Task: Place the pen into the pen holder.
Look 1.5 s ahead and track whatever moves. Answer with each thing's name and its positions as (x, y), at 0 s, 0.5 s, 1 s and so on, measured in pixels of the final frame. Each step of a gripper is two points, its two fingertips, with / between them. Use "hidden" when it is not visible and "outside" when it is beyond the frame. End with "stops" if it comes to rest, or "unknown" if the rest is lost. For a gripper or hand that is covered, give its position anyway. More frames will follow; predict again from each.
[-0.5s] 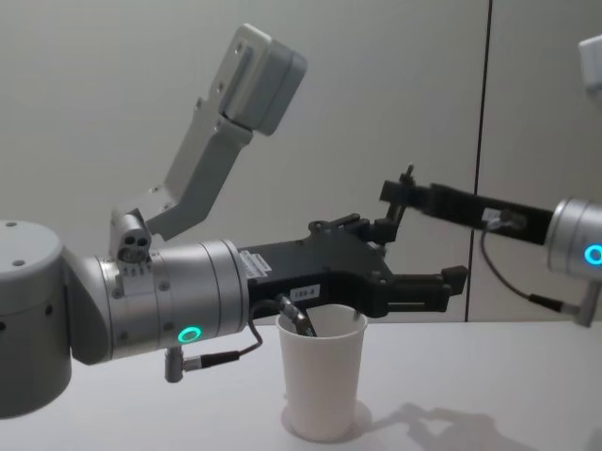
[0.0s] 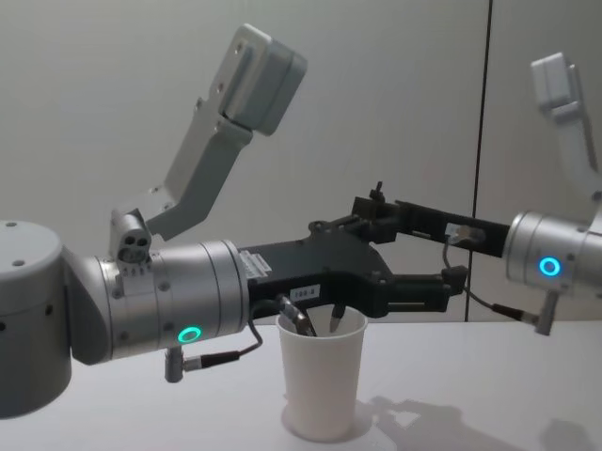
black pen: (357, 256) (326, 317) hidden hidden
right gripper: (358, 208)/(367, 204) (332, 222)/(346, 218) (318, 224)/(340, 222) (309, 225)/(336, 225)

